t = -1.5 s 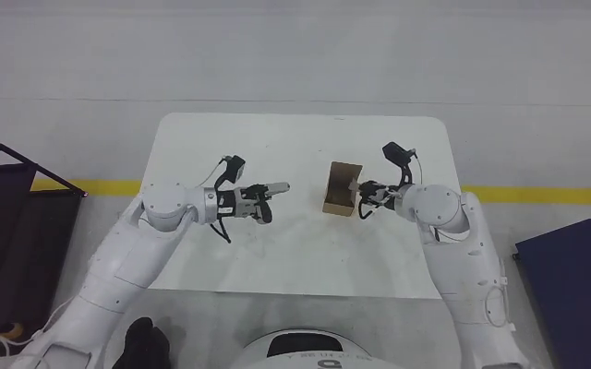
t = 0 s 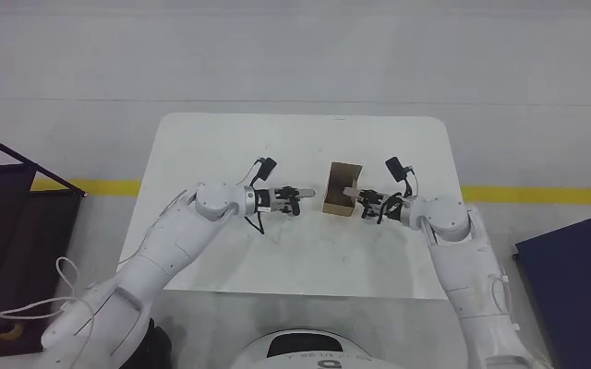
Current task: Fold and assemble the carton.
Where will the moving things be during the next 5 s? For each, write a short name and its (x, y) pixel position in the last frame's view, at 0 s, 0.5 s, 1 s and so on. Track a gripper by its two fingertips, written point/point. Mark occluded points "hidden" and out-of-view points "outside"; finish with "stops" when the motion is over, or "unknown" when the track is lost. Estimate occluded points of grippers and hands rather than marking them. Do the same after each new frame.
brown cardboard carton: (342, 190) (342, 191) (342, 191) (342, 192) (349, 195) (356, 198) (352, 198) (350, 198) (348, 198) (346, 197) (344, 196)
robot's left gripper: (301, 205)/(315, 190) (308, 202)/(324, 189) (311, 201)/(326, 189) (314, 201)/(327, 192) (314, 199)/(326, 189) (309, 193)/(319, 184) (300, 200)/(311, 189) (302, 205)/(316, 195) (312, 206)/(331, 199) (311, 200)/(332, 193) (316, 202)/(337, 197)
robot's right gripper: (345, 188)/(364, 208) (342, 187)/(361, 210) (349, 184)/(364, 207) (341, 192)/(357, 211) (347, 200)/(349, 202) (357, 207)/(358, 208) (352, 211)/(365, 215) (341, 198)/(369, 208) (342, 190)/(363, 204) (346, 190)/(361, 203) (344, 191)/(358, 203)

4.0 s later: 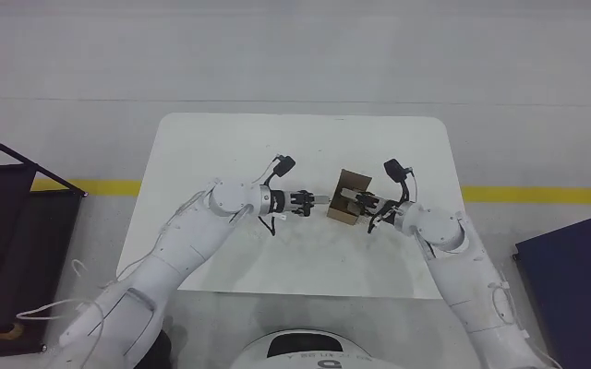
brown cardboard carton: (348, 198) (346, 197) (344, 196) (344, 195) (344, 193) (340, 190) (336, 188) (332, 187) (331, 195) stops
robot's left gripper: (312, 206)/(331, 199) (311, 200)/(332, 193) (316, 202)/(337, 197) (321, 202)/(337, 199) (318, 193)/(338, 189) (321, 194)/(346, 193) (330, 196)/(334, 196) (326, 190)/(327, 190) (313, 199)/(333, 204) (288, 192)/(319, 188) (288, 179)/(315, 164)
robot's right gripper: (342, 190)/(363, 204) (346, 190)/(361, 203) (344, 191)/(358, 203) (342, 193)/(356, 204) (342, 194)/(357, 205) (346, 194)/(361, 205) (345, 194)/(359, 204) (350, 193)/(363, 202) (348, 194)/(363, 202) (360, 179)/(374, 191) (355, 174)/(368, 185)

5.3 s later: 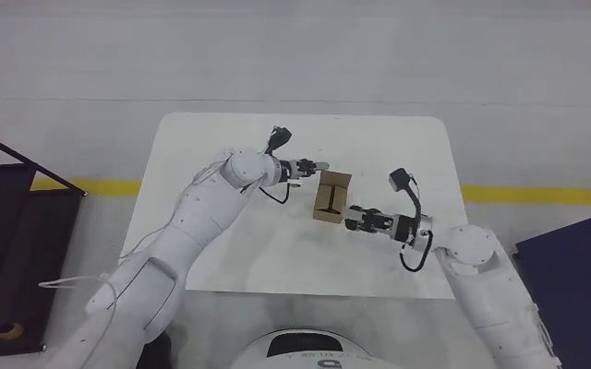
robot's left gripper: (300, 178)/(330, 165) (302, 177)/(330, 163) (294, 178)/(320, 163) (291, 179)/(317, 163) (290, 184)/(315, 168) (288, 193)/(315, 179) (288, 193)/(314, 177) (295, 193)/(326, 182) (293, 195)/(328, 187) stops
robot's right gripper: (342, 211)/(347, 216) (325, 220)/(341, 230) (333, 191)/(344, 207) (326, 219)/(335, 229) (333, 191)/(340, 208) (339, 177)/(348, 195) (347, 163)/(346, 182) (347, 165)/(347, 188) (357, 165)/(352, 186) (358, 176)/(359, 196) (347, 177)/(352, 197)

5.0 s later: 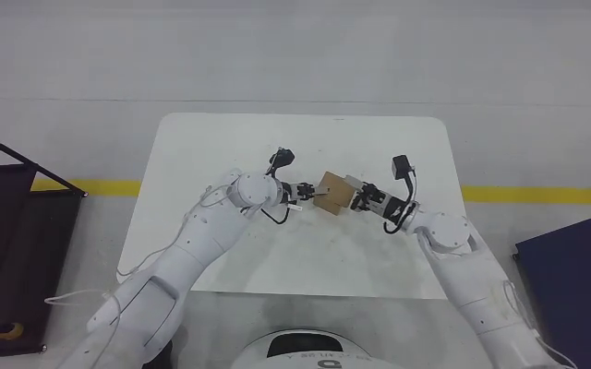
brown cardboard carton: (333, 193) (333, 193) (332, 194) (331, 195) (329, 196) (328, 195) (327, 193) (326, 191) (325, 189) stops
robot's left gripper: (294, 197)/(328, 191) (294, 197)/(328, 191) (294, 197)/(328, 191) (295, 199)/(328, 193) (297, 202)/(329, 195) (297, 201)/(328, 194) (297, 201)/(329, 194) (290, 188)/(319, 177) (277, 197)/(301, 183) (274, 201)/(297, 185) (274, 200)/(297, 183)
robot's right gripper: (347, 177)/(352, 197) (347, 174)/(352, 195) (338, 179)/(346, 199) (333, 178)/(342, 199) (329, 179)/(337, 199) (329, 178)/(338, 199) (329, 179)/(339, 198) (346, 171)/(352, 190) (334, 165)/(356, 178) (318, 169)/(348, 174) (309, 175)/(340, 178)

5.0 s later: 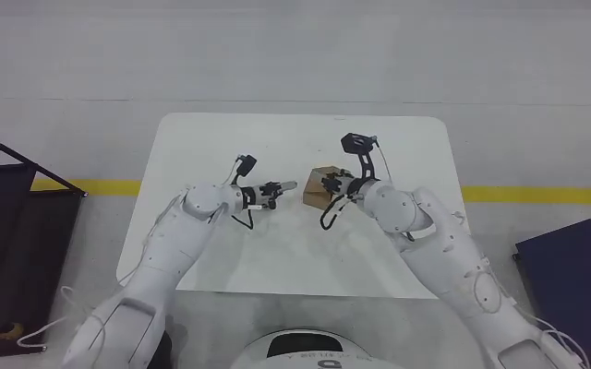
robot's left gripper: (274, 200)/(297, 183) (284, 201)/(307, 184) (284, 200)/(306, 184) (284, 200)/(306, 184) (281, 198)/(305, 181) (280, 194)/(311, 183) (282, 195)/(315, 185) (282, 195)/(314, 184) (283, 196)/(313, 186) (287, 194)/(312, 185) (288, 193)/(313, 184)
robot's right gripper: (309, 175)/(340, 178) (307, 183)/(330, 184) (309, 182)/(324, 183) (317, 184)/(318, 184) (319, 182)/(322, 183) (326, 181)/(350, 191) (333, 187)/(348, 197) (325, 190)/(341, 198) (329, 182)/(344, 193) (329, 184)/(336, 195) (325, 185)/(332, 195)

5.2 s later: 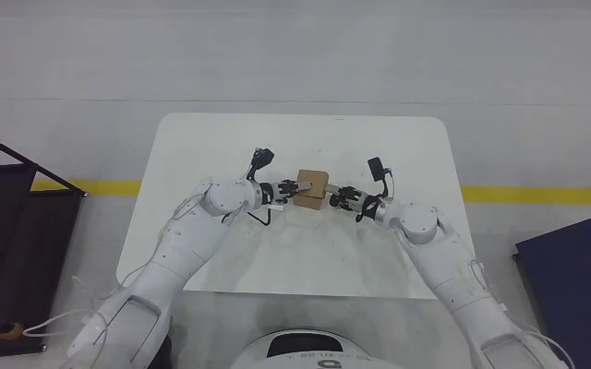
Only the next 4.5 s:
robot's right gripper: (326, 184)/(333, 195) (325, 184)/(332, 195) (323, 185)/(331, 196) (321, 185)/(329, 196) (317, 186)/(326, 197) (315, 187)/(324, 197) stops

